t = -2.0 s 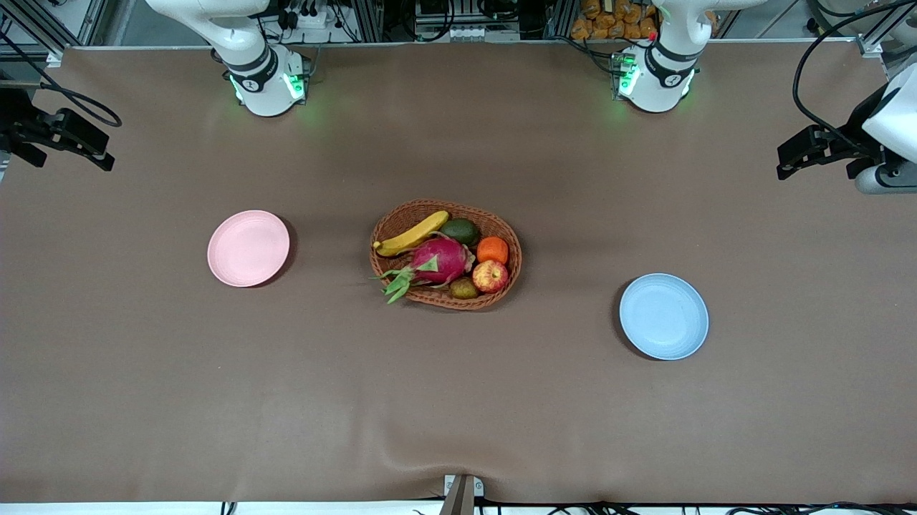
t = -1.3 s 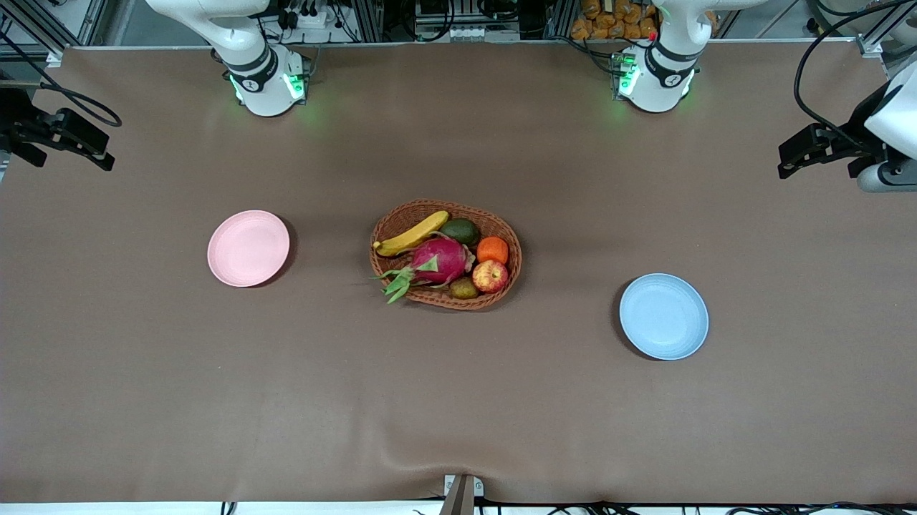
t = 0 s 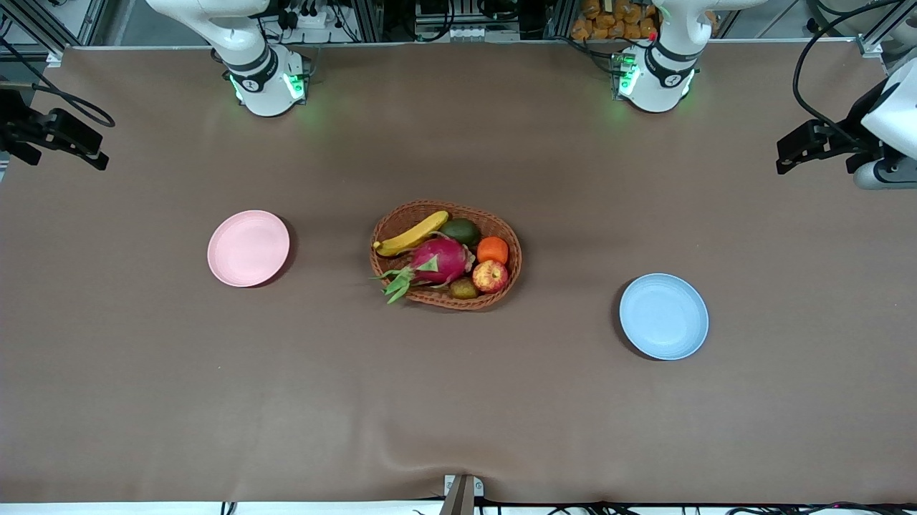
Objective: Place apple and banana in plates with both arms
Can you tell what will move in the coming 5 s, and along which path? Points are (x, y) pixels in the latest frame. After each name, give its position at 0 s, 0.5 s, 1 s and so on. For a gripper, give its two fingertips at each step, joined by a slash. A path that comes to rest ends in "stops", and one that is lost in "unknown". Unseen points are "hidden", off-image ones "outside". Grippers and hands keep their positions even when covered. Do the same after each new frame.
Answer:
robot's left gripper: (780, 170)/(844, 168) (780, 169)/(843, 167) (776, 169)/(839, 167) (733, 189)/(793, 189) (646, 233)/(698, 229) (575, 263)/(622, 254) (525, 279)/(566, 265) (492, 286)/(527, 265) (478, 288)/(509, 265) (477, 286)/(507, 263) (479, 287)/(502, 269)

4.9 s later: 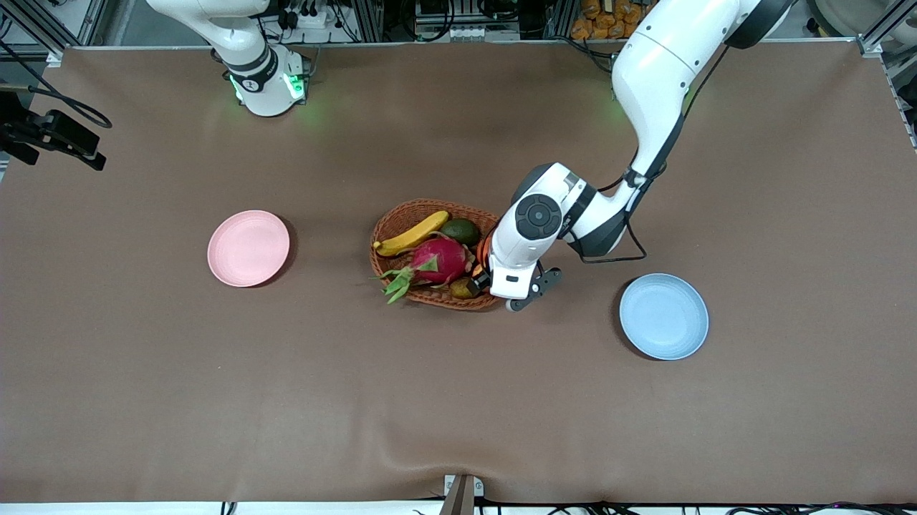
red apple: (490, 276) (490, 279) (517, 285) (587, 294) (644, 296) (666, 304) (673, 316) stops
robot's left gripper: (477, 287)/(504, 267) (479, 289)/(502, 271) (508, 297)/(531, 275) (576, 307)/(602, 285) (643, 307)/(671, 289) (654, 313)/(680, 296) (665, 327)/(692, 311) (660, 329)/(687, 314) (665, 336)/(699, 317) (668, 330)/(705, 311) (665, 320)/(705, 301)
robot's right gripper: (39, 159)/(100, 164) (38, 159)/(100, 164) (38, 159)/(100, 164) (38, 159)/(100, 164) (50, 169)/(111, 174) (101, 198)/(156, 202) (195, 221)/(235, 239) (311, 233)/(338, 260) (341, 237)/(359, 260) (361, 236)/(377, 257) (371, 235)/(384, 252)

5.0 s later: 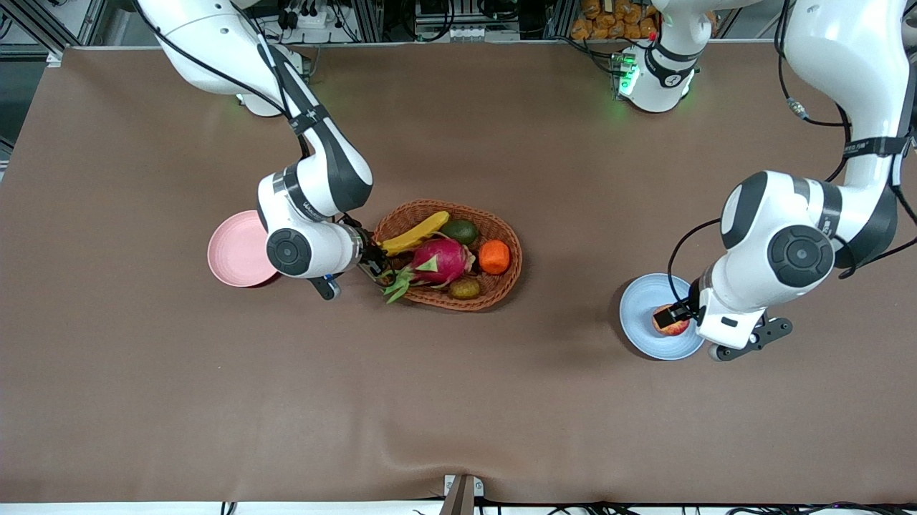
yellow banana: (413, 233) (411, 231) (395, 225) (345, 220) (263, 229) (250, 240) (252, 245) stops
robot's left gripper: (665, 320)/(705, 301) (668, 306)/(713, 288) (684, 275)/(734, 260) (701, 244)/(755, 230) (736, 213)/(796, 206) (753, 190)/(816, 184) (751, 190)/(812, 184) (744, 184)/(807, 179) (764, 165)/(827, 161) (769, 148)/(831, 146) (769, 144)/(832, 142)
robot's right gripper: (371, 235)/(384, 252) (375, 241)/(380, 247) (373, 241)/(376, 245) (307, 241)/(312, 245) (212, 263)/(218, 263) (223, 269)/(229, 269) (224, 274)/(230, 274) (227, 277)/(232, 277) (222, 277)/(239, 277) (185, 282)/(228, 281) (131, 264)/(185, 260)

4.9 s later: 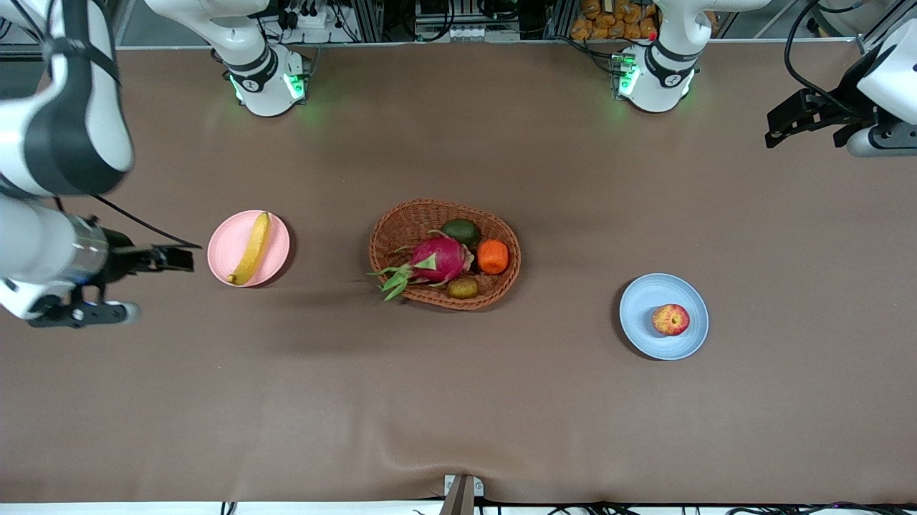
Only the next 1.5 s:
robot's right gripper: (137, 269)/(190, 266) (70, 211)/(132, 208) (39, 169)/(101, 170) (44, 167)/(109, 167)

